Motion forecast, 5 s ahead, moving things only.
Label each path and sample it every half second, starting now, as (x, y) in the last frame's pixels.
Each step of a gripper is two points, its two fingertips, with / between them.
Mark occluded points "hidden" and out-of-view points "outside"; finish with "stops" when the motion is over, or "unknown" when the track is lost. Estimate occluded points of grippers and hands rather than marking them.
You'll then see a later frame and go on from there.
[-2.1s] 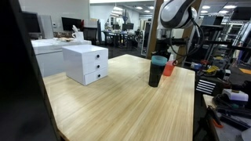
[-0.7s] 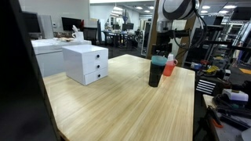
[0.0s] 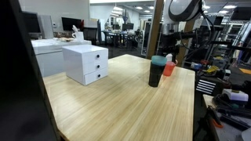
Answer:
white mug: hidden hidden hidden hidden (159, 73) (162, 72) (161, 66) (158, 57) (156, 46) (153, 42) (157, 47)
black robot gripper: (162, 59)/(174, 62) (162, 61)/(174, 63) (162, 63)/(173, 66) (162, 66)/(173, 69) (164, 68)/(169, 72) (164, 67)/(166, 67) (165, 60)/(167, 61) (164, 52)/(166, 52) (162, 39)/(163, 39) (158, 35)/(160, 36) (161, 39)/(163, 40)

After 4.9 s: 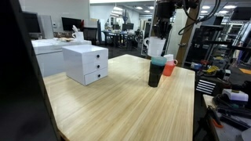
white mug: (156, 47) (162, 48) (163, 50) (161, 49) (158, 49) (156, 49) (155, 52) (154, 55) stops
black cup: (156, 75) (156, 75) (156, 75) (154, 75) (153, 74) (152, 74) stops
teal cup: (158, 65) (158, 65) (158, 65) (157, 64) (155, 64) (154, 64) stops
black robot gripper: (160, 39)/(162, 40) (168, 40)/(169, 40) (168, 42)/(170, 42) (166, 41)/(168, 42) (164, 40)/(165, 41) (162, 41)/(163, 42) (160, 44)/(162, 45) (159, 48)/(161, 48) (155, 49)/(162, 53) (154, 48)/(163, 49) (156, 39)/(165, 40)

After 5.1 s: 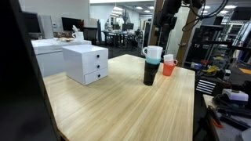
black robot gripper: (156, 36)/(165, 37) (160, 38)/(170, 41) (164, 40)/(174, 45) (165, 44)/(177, 49) (164, 48)/(177, 52) (164, 51)/(176, 54) (165, 54)/(171, 55) (165, 55)/(168, 56) stops

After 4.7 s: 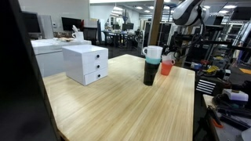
red cup with pink handle: (167, 68) (167, 67) (167, 66) (167, 66) (166, 67) (167, 67) (166, 67) (164, 63) (162, 53) (158, 41) (156, 35)
small translucent white cup: (167, 61) (167, 61) (168, 60) (167, 60) (166, 61) (167, 61) (166, 60) (165, 56) (162, 46) (159, 33) (157, 25)
black robot gripper: (164, 56)/(166, 56) (165, 55)/(169, 58) (166, 54)/(174, 61) (166, 54)/(172, 61) (164, 55)/(167, 57) (164, 55)/(169, 57) (164, 55)/(168, 56) (163, 51)/(165, 51) (160, 40)/(163, 41) (157, 27)/(160, 28) (156, 19)/(159, 19)

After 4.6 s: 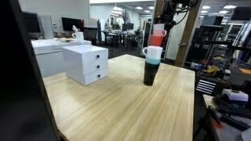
red cup with pink handle: (157, 39) (156, 34) (155, 29) (156, 27) (158, 32) (159, 34) (158, 36) (157, 40) (156, 45) (156, 48) (156, 48)
small translucent white cup: (158, 31) (157, 23) (156, 16) (157, 13) (159, 17) (160, 20) (159, 22) (158, 28) (156, 34) (156, 38) (155, 38)
black robot gripper: (157, 25)/(159, 25) (156, 17)/(158, 18) (155, 10)/(157, 10) (155, 6)/(158, 6) (158, 11)/(161, 11) (158, 13)/(161, 13) (157, 15)/(160, 16) (156, 21)/(159, 22) (154, 28)/(159, 28) (153, 31)/(159, 32) (153, 28)/(162, 29)

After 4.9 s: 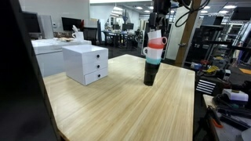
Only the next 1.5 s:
black robot gripper: (152, 29)/(162, 30) (157, 25)/(165, 27) (162, 20)/(168, 24) (162, 31)/(166, 32)

